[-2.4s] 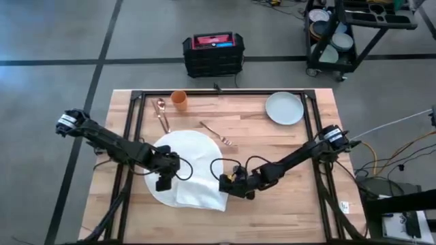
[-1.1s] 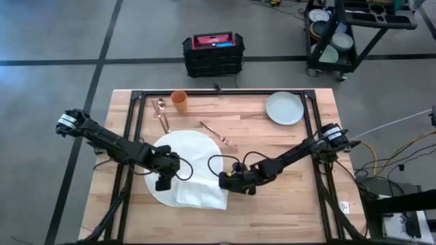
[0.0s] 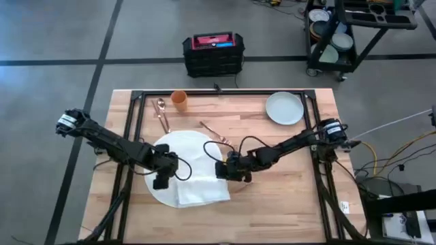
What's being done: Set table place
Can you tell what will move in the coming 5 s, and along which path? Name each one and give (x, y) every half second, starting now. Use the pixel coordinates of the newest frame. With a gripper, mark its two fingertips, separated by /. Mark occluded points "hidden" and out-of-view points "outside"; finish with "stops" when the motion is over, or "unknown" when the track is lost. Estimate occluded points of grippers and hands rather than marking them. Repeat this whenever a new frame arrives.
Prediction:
round white placemat: (184, 169) (184, 169) (184, 169) (184, 169) (193, 169) (216, 171) (214, 175) stops
folded white napkin: (203, 191) (203, 191) (203, 191) (203, 191) (212, 191) (234, 194) (230, 200) stops
left gripper: (166, 177)/(169, 177) (168, 182)/(171, 182) (176, 178)/(180, 178) (175, 171)/(178, 170) (164, 163)/(168, 163) (162, 163)/(165, 163) (162, 163)/(165, 163) (163, 165)/(167, 163) (169, 172)/(175, 169) (179, 188)/(189, 180) (181, 190)/(193, 182)
right gripper: (224, 178)/(224, 172) (246, 175)/(244, 168) (244, 173)/(240, 166) (223, 161)/(220, 154) (219, 159)/(217, 156) (239, 162)/(237, 159) (244, 172)/(243, 169) (239, 158)/(236, 154) (231, 142)/(224, 137) (235, 144)/(225, 138) (229, 144)/(219, 140)

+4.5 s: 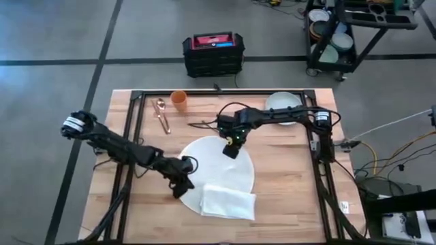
round white placemat: (214, 176) (214, 176) (214, 176) (214, 176) (214, 178) (207, 182) (201, 185) (201, 180) stops
folded white napkin: (228, 202) (228, 202) (228, 202) (227, 201) (218, 205) (195, 211) (176, 209) (177, 204) stops
copper fork: (221, 133) (221, 133) (221, 133) (221, 133) (221, 134) (224, 140) (228, 146) stops
left gripper: (179, 188)/(189, 180) (181, 191)/(193, 182) (184, 189)/(193, 182) (186, 186)/(190, 183) (183, 184)/(186, 183) (176, 180)/(179, 179) (174, 170)/(177, 169) (176, 156)/(179, 155) (175, 153)/(178, 153) (173, 160)/(177, 160) (172, 162)/(175, 163)
right gripper: (235, 144)/(225, 138) (230, 144)/(219, 140) (221, 143)/(213, 140) (218, 141)/(214, 140) (219, 143)/(216, 143) (219, 152)/(216, 151) (218, 161)/(215, 160) (219, 154)/(216, 152) (222, 160)/(218, 157) (226, 181)/(221, 178) (230, 183)/(224, 179)

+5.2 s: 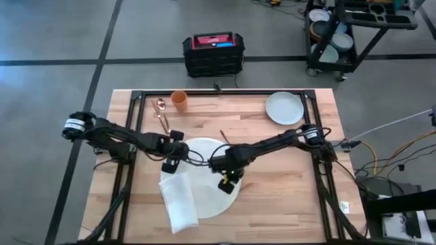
round white placemat: (200, 178) (200, 178) (200, 178) (201, 177) (202, 177) (200, 180) (196, 185) (194, 184) (191, 181) (192, 179) (196, 178)
folded white napkin: (178, 203) (178, 203) (178, 202) (179, 202) (181, 201) (176, 202) (168, 200) (165, 201) (164, 200) (165, 198) (166, 192)
left gripper: (171, 161)/(174, 162) (170, 161)/(173, 162) (170, 161)/(173, 162) (171, 161)/(174, 162) (171, 161)/(174, 161) (172, 159)/(175, 160) (174, 146)/(178, 147) (169, 141)/(175, 141) (156, 162)/(164, 159) (156, 184)/(165, 181) (160, 179)/(167, 176)
right gripper: (232, 178)/(225, 173) (242, 179)/(233, 175) (241, 176)/(234, 171) (239, 172)/(234, 167) (237, 167)/(235, 165) (236, 175)/(234, 172) (232, 186)/(231, 183) (230, 184)/(228, 181) (227, 177)/(226, 174) (227, 176)/(226, 173) (229, 180)/(227, 178)

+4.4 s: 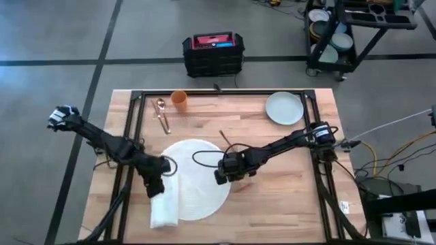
round white placemat: (191, 180) (195, 179) (199, 177) (203, 176) (203, 175) stops
folded white napkin: (164, 199) (166, 193) (168, 187) (170, 181) (170, 179) (170, 176) stops
left gripper: (155, 185)/(164, 182) (159, 180)/(166, 177) (163, 175)/(169, 173) (168, 169)/(171, 168) (168, 164)/(173, 162) (168, 158)/(174, 155) (160, 155)/(167, 151) (141, 154)/(148, 150) stops
right gripper: (227, 175)/(225, 172) (228, 179)/(227, 177) (230, 184)/(229, 181) (232, 189)/(230, 186) (232, 182)/(230, 178) (232, 175)/(230, 171) (223, 167)/(221, 162) (201, 159)/(198, 152) (198, 160)/(193, 153) (196, 154)/(191, 147) (193, 153)/(190, 149)

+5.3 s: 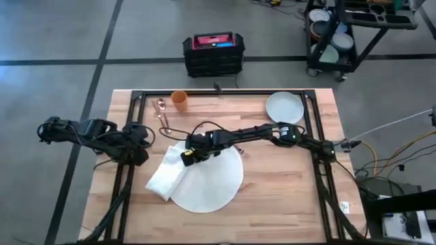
round white placemat: (203, 173) (202, 171) (201, 169) (201, 169) (201, 169) (224, 175) (227, 178) (228, 178) (228, 178) (226, 177) (224, 176)
folded white napkin: (169, 174) (168, 170) (168, 167) (168, 167) (167, 168) (190, 178) (193, 182) stops
copper fork: (233, 144) (233, 144) (233, 144) (233, 144) (233, 144) (245, 137) stops
right gripper: (191, 153)/(189, 150) (191, 149)/(189, 146) (197, 154)/(195, 151) (202, 166)/(199, 163) (196, 165)/(193, 163) (215, 172)/(212, 169) (216, 174)/(214, 172) (211, 163)/(208, 160) (206, 155)/(203, 152) (203, 156)/(200, 154) (201, 155)/(198, 152)

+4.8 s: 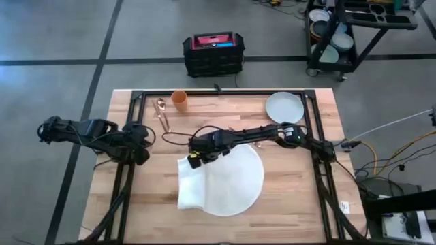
round white placemat: (224, 176) (223, 176) (221, 175) (221, 175) (219, 180) (217, 187) (216, 186) stops
folded white napkin: (191, 183) (191, 183) (190, 183) (189, 183) (186, 186) (182, 190) stops
left gripper: (139, 154)/(146, 151) (139, 154)/(146, 151) (139, 154)/(146, 151) (139, 154)/(146, 151) (139, 154)/(146, 151) (140, 154)/(147, 151) (144, 154)/(150, 150) (147, 153)/(152, 149) (152, 137)/(157, 132) (157, 106)/(162, 101) (156, 111)/(163, 104)
right gripper: (200, 155)/(198, 152) (203, 154)/(200, 152) (205, 154)/(202, 151) (214, 156)/(211, 153) (221, 171)/(218, 169) (220, 174)/(217, 171) (219, 156)/(216, 153) (218, 137)/(215, 134) (222, 122)/(219, 118) (233, 111)/(229, 107) (236, 106)/(232, 102)

